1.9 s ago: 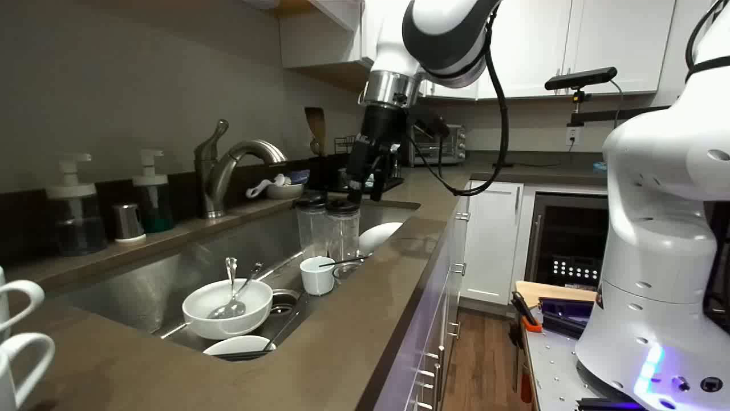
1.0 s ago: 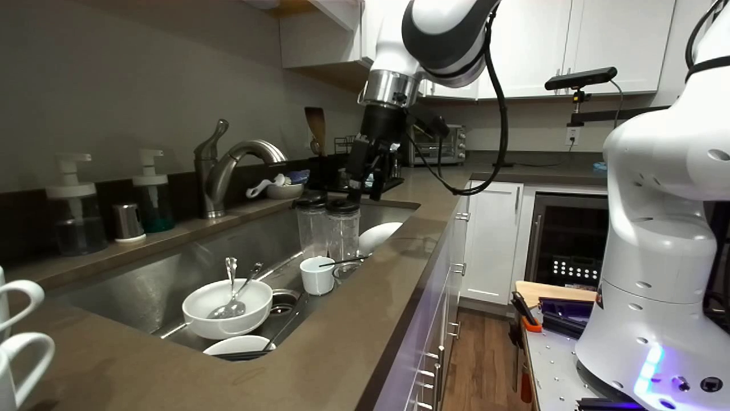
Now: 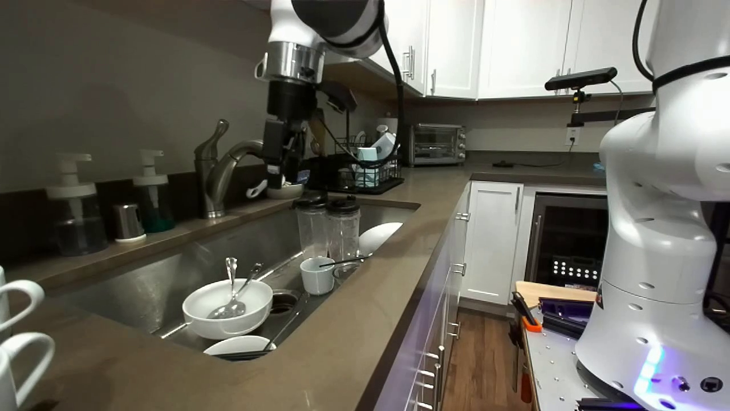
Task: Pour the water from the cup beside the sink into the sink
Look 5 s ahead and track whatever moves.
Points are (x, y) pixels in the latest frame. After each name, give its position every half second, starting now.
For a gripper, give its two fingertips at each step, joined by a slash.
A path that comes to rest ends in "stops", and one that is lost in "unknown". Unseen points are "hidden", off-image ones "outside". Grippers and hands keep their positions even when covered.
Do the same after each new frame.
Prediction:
gripper: (292, 183)/(275, 189) (247, 196)/(231, 208) (204, 216)/(191, 232) (178, 226)/(166, 241) (166, 228)/(152, 244) (149, 244)/(134, 265) (120, 261)/(102, 299) (92, 250)/(68, 292) (85, 250)/(56, 291) (116, 264)/(96, 303) (87, 264)/(68, 301)

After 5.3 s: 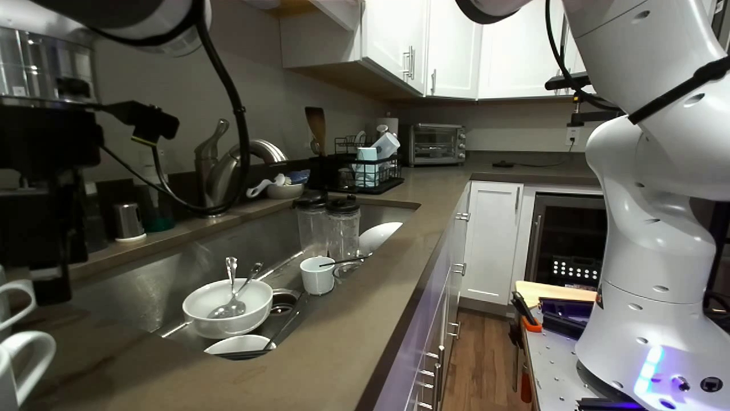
gripper: (78, 263)/(58, 300) (49, 273)/(23, 315) (45, 288)/(22, 324) (48, 289)/(26, 321) (53, 283)/(27, 319) (47, 292)/(26, 321) (32, 308)/(22, 321) (26, 315)/(20, 322) (34, 315)/(29, 322) (46, 313)/(42, 321) (70, 310)/(65, 317)

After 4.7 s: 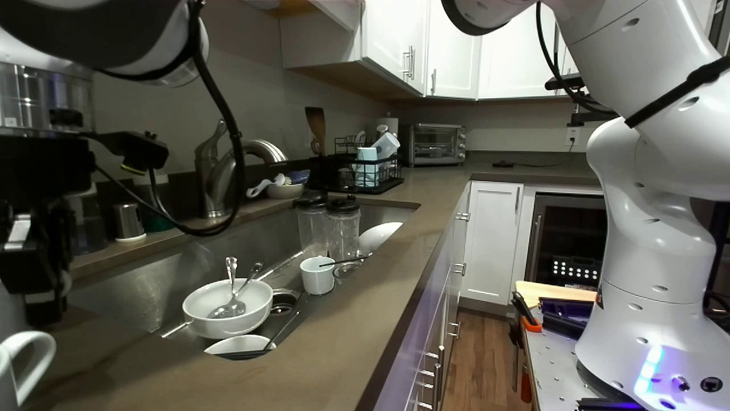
large white cup: (15, 304) (25, 298) (29, 290) (33, 281) (38, 273) (57, 265) (111, 252) (179, 244) (248, 241) (268, 231) (289, 221)
gripper: (54, 313)/(49, 320) (82, 308)/(78, 316) (91, 300)/(88, 308) (97, 285)/(95, 292) (97, 272)/(94, 279) (133, 262)/(131, 269) (181, 253)/(179, 259) (238, 239)/(237, 244) (291, 237)/(292, 241) (313, 218)/(315, 222) (320, 205)/(322, 209)

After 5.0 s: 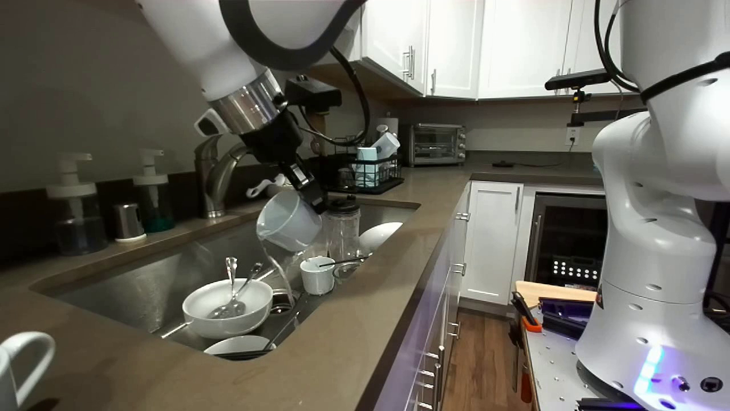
large white cup: (289, 221) (285, 209) (290, 194) (298, 181) (301, 175) (300, 175) (297, 177) (294, 179) (271, 188) (229, 205) (191, 218)
gripper: (320, 205)/(322, 209) (310, 192)/(313, 196) (313, 175)/(317, 179) (318, 156)/(322, 160) (317, 148)/(321, 152) (316, 145)/(320, 150) (315, 145)/(319, 150) (315, 145)/(319, 150) (294, 167)/(299, 171) (265, 193)/(268, 198) (216, 209)/(217, 214)

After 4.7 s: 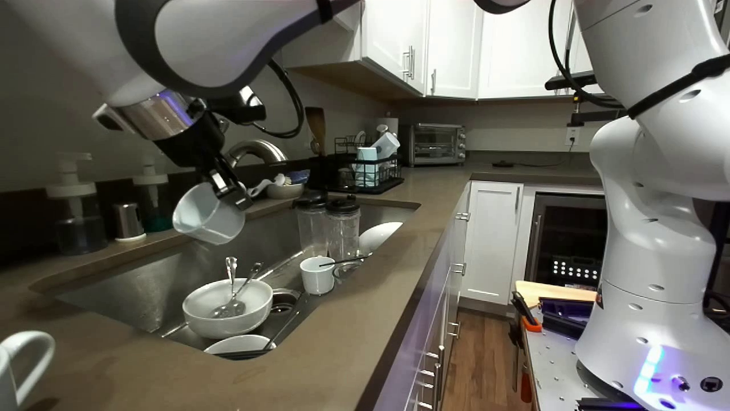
large white cup: (210, 213) (174, 221) (137, 229) (102, 234) (71, 235) (43, 242) (31, 260) (27, 267) (25, 279) (24, 289) (22, 300)
gripper: (245, 199)/(247, 205) (193, 221)/(193, 227) (177, 234)/(177, 240) (173, 230)/(174, 237) (149, 225)/(150, 232) (109, 248)/(108, 255) (86, 270)/(85, 278) (73, 273)/(72, 280) (78, 295)/(77, 301) (76, 309)/(75, 315) (64, 301)/(61, 314)

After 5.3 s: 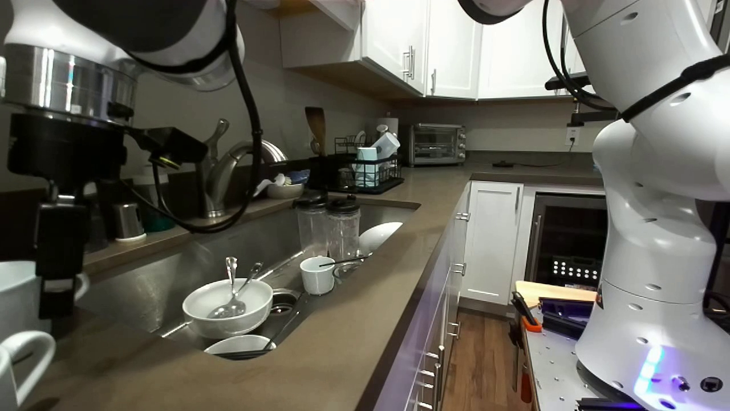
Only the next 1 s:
gripper: (61, 292)/(57, 315) (67, 287)/(63, 321) (113, 264)/(108, 302)

